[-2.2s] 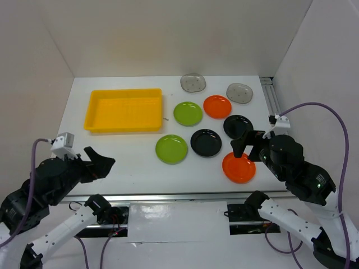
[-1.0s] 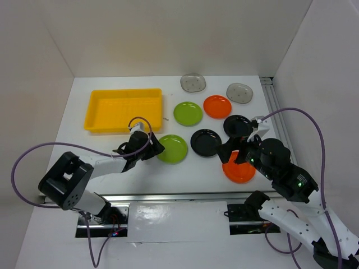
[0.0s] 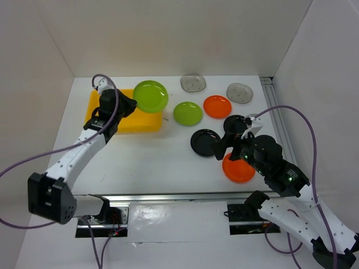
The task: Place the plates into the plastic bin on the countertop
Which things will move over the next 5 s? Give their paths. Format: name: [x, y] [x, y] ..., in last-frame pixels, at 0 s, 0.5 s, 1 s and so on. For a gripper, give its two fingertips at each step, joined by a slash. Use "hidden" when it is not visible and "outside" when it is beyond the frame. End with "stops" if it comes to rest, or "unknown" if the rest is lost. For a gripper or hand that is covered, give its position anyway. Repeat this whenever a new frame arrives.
green plate: [150, 96] [138, 106] [138, 109] [137, 110] [137, 110] [137, 110] [137, 110] [137, 110] hidden hidden hidden
black plate: [206, 142] [206, 142] [206, 142] [206, 142] [209, 143] [195, 129] [153, 100] [137, 106] stops
robot's left gripper: [134, 102]/[134, 101] [124, 108]/[124, 108] [129, 112]/[142, 102] [184, 147]/[199, 143] [192, 142]/[200, 139] [188, 140]/[188, 140] [128, 104]/[128, 104] [118, 111]/[127, 102] [180, 140]/[196, 139] [213, 157]/[226, 157] [222, 159]/[228, 160]
robot's right gripper: [209, 143]/[227, 140] [207, 148]/[223, 145] [209, 145]/[226, 144] [214, 130]/[235, 130] [215, 125]/[235, 125] [213, 127]/[233, 126] [204, 132]/[223, 131] [202, 132]/[221, 131] [218, 113]/[239, 115] [227, 114]/[249, 117] [223, 121]/[244, 124]

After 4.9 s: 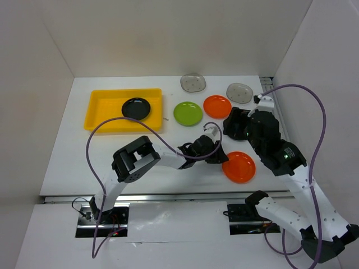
orange plate: [239, 167] [229, 158] [169, 107] [139, 105] [135, 110] stops
black plate: [238, 127] [238, 127] [238, 127] [238, 127] [238, 127] [238, 127] [238, 127] [239, 128] [238, 129] [201, 112] [140, 94]
robot's left gripper: [221, 159]/[227, 159] [220, 160]/[220, 160] [150, 102]/[150, 102] [123, 109]/[123, 109] [128, 108]/[142, 97] [195, 133]/[209, 131] [217, 132]/[229, 130] [222, 131]/[230, 129] [226, 132]/[227, 132] [186, 98]/[187, 97] [124, 112]/[125, 111]
robot's right gripper: [224, 120]/[246, 123] [221, 124]/[242, 127] [211, 124]/[230, 125] [205, 119]/[221, 119] [206, 120]/[222, 120] [223, 111]/[242, 113] [225, 116]/[244, 117] [228, 116]/[247, 118] [228, 119]/[247, 121] [226, 113]/[244, 120] [229, 111]/[240, 119]

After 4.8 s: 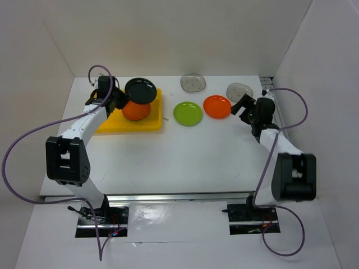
black plate: [141, 91] [138, 101] [136, 108] [136, 108] [136, 108] [136, 108] [136, 108] [136, 108] hidden hidden hidden
orange plate: [217, 106] [217, 106] [217, 107] [222, 112] [213, 119] [207, 120] [145, 99] [136, 108] stops
green plate: [188, 114] [188, 114] [188, 114] [187, 114] [187, 114] [187, 114] [187, 114] [187, 114] [187, 114] [192, 120] [195, 123]
robot's left gripper: [130, 99]/[131, 98] [123, 119]/[125, 117] [120, 124]/[130, 110] [148, 118]/[162, 110] [181, 117]/[195, 114] [195, 116]/[195, 115] [138, 99]/[138, 98] [119, 116]/[126, 109] [121, 121]/[133, 110] [158, 114]/[173, 109] [183, 122]/[184, 122]
robot's right gripper: [232, 107]/[246, 116] [223, 108]/[233, 116] [225, 109]/[228, 112] [234, 116]/[234, 116] [229, 118]/[229, 118] [221, 120]/[223, 121] [202, 111]/[214, 117] [196, 109]/[206, 115] [199, 113]/[199, 113] [206, 126]/[206, 126] [210, 123]/[210, 123]

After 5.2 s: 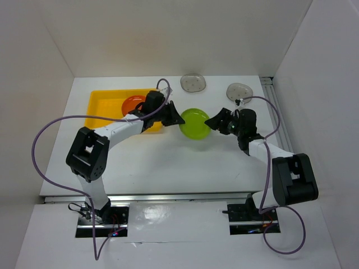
green plate: [195, 124] [138, 101] [135, 106] stops
clear plate: [240, 93] [240, 93] [240, 93] [240, 93] [234, 98] [217, 112] [204, 117] [179, 113] [131, 100] [134, 106] [134, 106]
robot's left gripper: [182, 121]/[183, 121] [125, 103]/[125, 103] [122, 112]/[131, 100] [121, 121]/[134, 110] [125, 129]/[139, 118] [172, 115]/[187, 112] [182, 126]/[192, 124] [162, 111]/[162, 111] [122, 108]/[123, 107] [114, 115]/[125, 102] [105, 105]/[118, 92]
robot's right gripper: [206, 121]/[213, 124] [218, 120]/[231, 128] [237, 120]/[248, 131] [246, 101]/[253, 111] [246, 102]/[246, 102] [226, 118]/[226, 118] [216, 125]/[216, 125] [205, 116]/[218, 124] [204, 103]/[215, 111] [203, 82]/[212, 89] [199, 87]/[201, 89]

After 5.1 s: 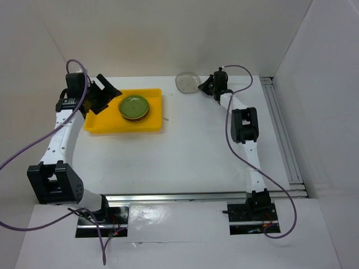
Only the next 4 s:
clear plate: [188, 82] [191, 104] [185, 115] [176, 111] [136, 100] [131, 103] [134, 106] stops
robot's left gripper: [108, 105]/[121, 93] [153, 114]/[168, 108] [162, 122]/[176, 118] [168, 117]/[168, 117] [125, 110]/[125, 110] [125, 111]/[125, 111] [123, 116]/[129, 100] [110, 126]/[124, 115] [94, 157]/[113, 150]
robot's right gripper: [199, 89]/[199, 89] [206, 120]/[206, 120] [199, 121]/[199, 121] [194, 119]/[196, 121] [200, 122]/[214, 131] [200, 129]/[215, 137] [200, 127]/[215, 134] [199, 126]/[219, 128] [218, 135]/[238, 137]

